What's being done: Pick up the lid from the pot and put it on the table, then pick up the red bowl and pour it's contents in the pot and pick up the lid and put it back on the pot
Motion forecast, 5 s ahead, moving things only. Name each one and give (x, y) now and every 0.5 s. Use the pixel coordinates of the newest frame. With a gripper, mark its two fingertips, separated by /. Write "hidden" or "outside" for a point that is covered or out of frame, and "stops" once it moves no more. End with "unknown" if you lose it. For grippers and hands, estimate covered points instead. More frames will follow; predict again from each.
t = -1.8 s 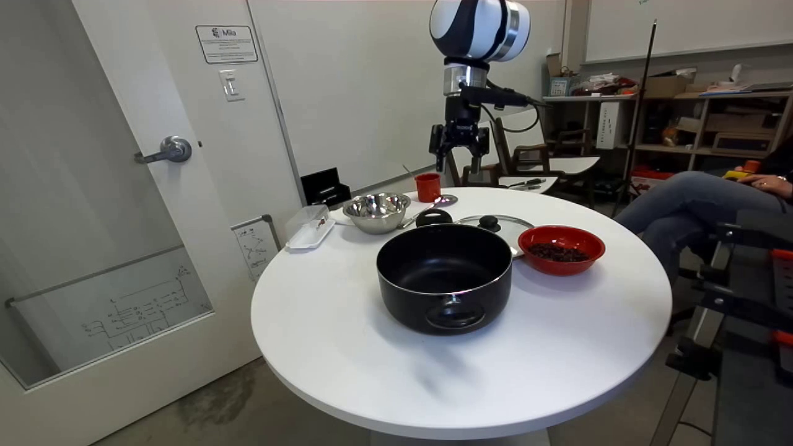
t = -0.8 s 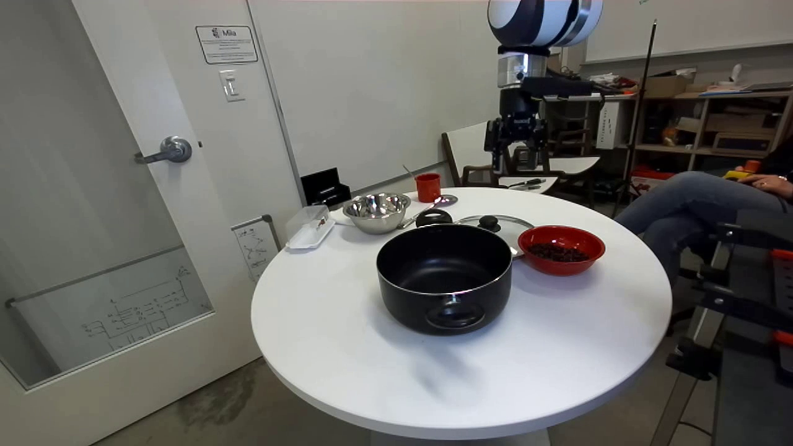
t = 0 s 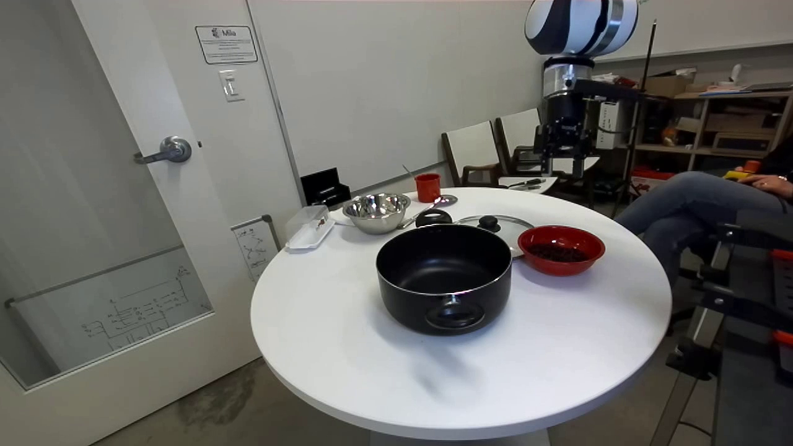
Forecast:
gripper: (578, 177)/(550, 178) (592, 192)/(571, 190) (588, 207)/(567, 206) (582, 212)/(561, 212) (584, 217)/(563, 215) (582, 226)/(561, 224) (583, 230)/(562, 227) (584, 234)/(563, 231) (583, 236)/(565, 233) (583, 238)/(566, 236) (579, 242)/(573, 241)

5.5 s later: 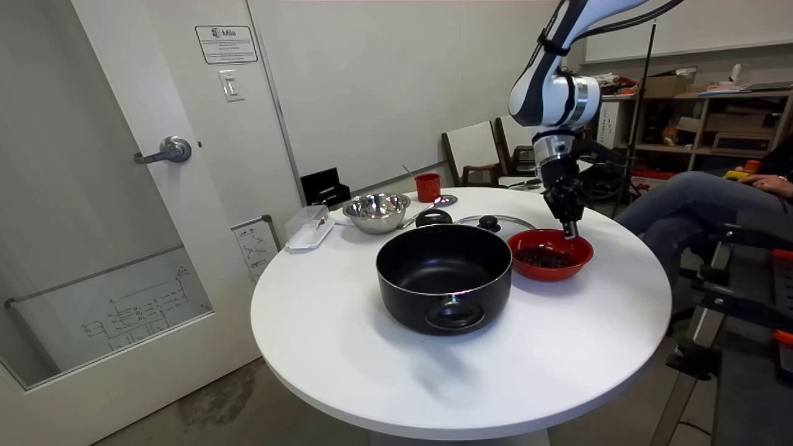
red bowl: (549, 254) (547, 247) (543, 233) (535, 204) (519, 176) (497, 171) (484, 180) (476, 190) (467, 198) (457, 204) (450, 213)
pile of dark beans: (546, 258) (544, 252) (540, 237) (532, 207) (516, 181) (496, 178) (483, 188) (475, 199) (466, 208) (456, 215) (449, 225)
gripper: (577, 240)/(575, 240) (576, 237)/(575, 237) (570, 216)/(568, 215) (564, 189)/(562, 189) (552, 156)/(550, 155) (530, 151)/(528, 151) (518, 160)/(516, 160) (513, 171)/(510, 171) (502, 179)/(500, 179) (492, 186)/(490, 186) (485, 195)/(483, 195)

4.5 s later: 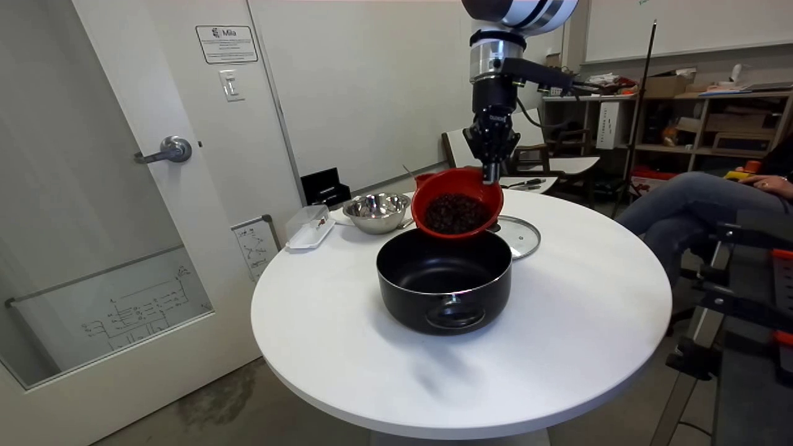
red bowl: (457, 203) (450, 212) (447, 218) (444, 223) (443, 218) (442, 212) (441, 207) (436, 211) (434, 214) (434, 219) (430, 222)
pile of dark beans: (456, 214) (449, 225) (445, 231) (441, 236) (440, 232) (439, 227) (439, 222) (435, 226) (433, 229) (432, 233) (429, 238)
gripper: (493, 185)/(490, 185) (485, 194)/(483, 195) (480, 201)/(478, 201) (474, 203)/(472, 204) (474, 200)/(473, 200) (477, 195)/(476, 196) (474, 192)/(472, 192) (471, 197)/(469, 197) (466, 200)/(464, 200) (465, 203)/(464, 203) (459, 206)/(458, 207)

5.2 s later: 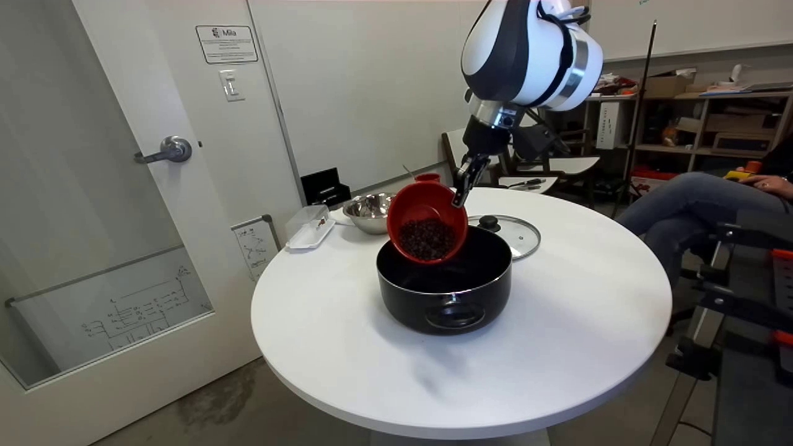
red bowl: (428, 223) (428, 222) (421, 212) (414, 199) (411, 188) (414, 184) (419, 188) (415, 178) (410, 162) (410, 157) (415, 166)
pile of dark beans: (426, 239) (427, 239) (423, 234) (423, 248) (428, 268) (430, 275) stops
gripper: (457, 205)/(455, 206) (455, 202)/(454, 204) (448, 192)/(447, 194) (440, 176)/(439, 177) (436, 167)/(435, 169) (438, 159)/(437, 161) (446, 168)/(445, 170) (440, 156)/(439, 158) (435, 139)/(434, 140) (435, 134)/(434, 136) (441, 142)/(440, 144)

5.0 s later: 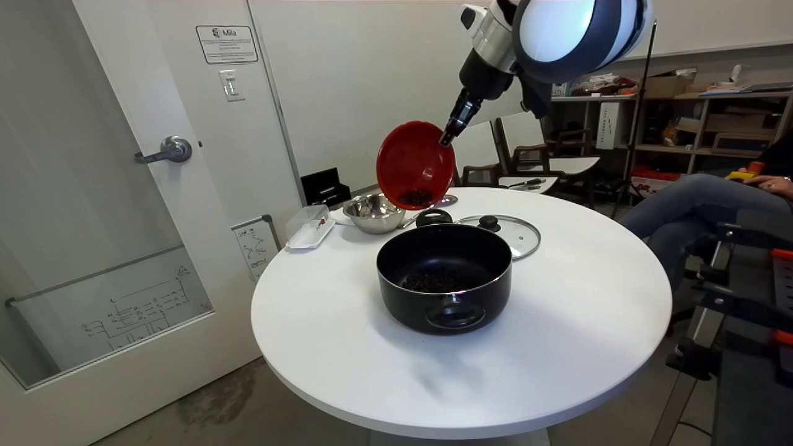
red bowl: (415, 166) (428, 189) (436, 201) (436, 201) (434, 199) (424, 192) (414, 184) (405, 177) (397, 170) (400, 171) (409, 183)
gripper: (441, 142)/(440, 144) (459, 176)/(459, 178) (461, 174)/(461, 176) (461, 174)/(461, 176) (461, 175)/(461, 177) (455, 176)/(454, 178) (441, 159)/(440, 161) (426, 150)/(426, 153) (419, 140)/(418, 143) (422, 141)/(422, 144) (431, 152)/(430, 155)

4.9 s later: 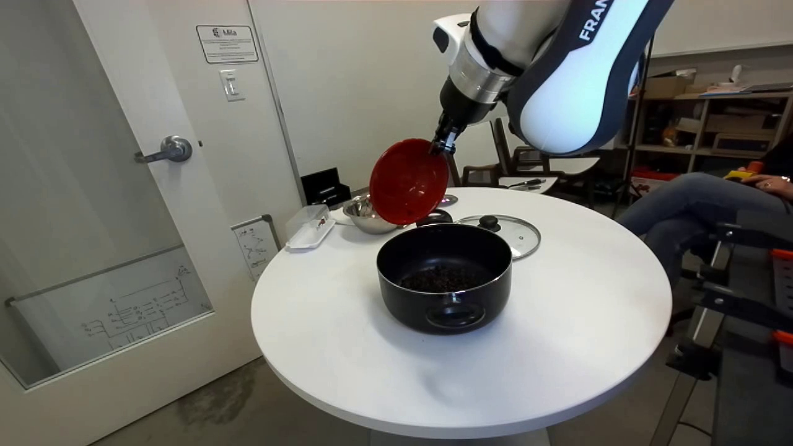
red bowl: (409, 182) (412, 190) (421, 201) (429, 199) (432, 187) (449, 167) (468, 154) (493, 145) (502, 130) (512, 146) (515, 176)
gripper: (430, 151)/(430, 154) (431, 159)/(431, 162) (439, 168)/(439, 171) (450, 169)/(450, 173) (455, 162)/(454, 165) (476, 150)/(475, 152) (499, 141)/(497, 142) (525, 138)/(522, 139) (536, 129)/(533, 128) (545, 146)/(543, 145) (545, 181)/(543, 179)

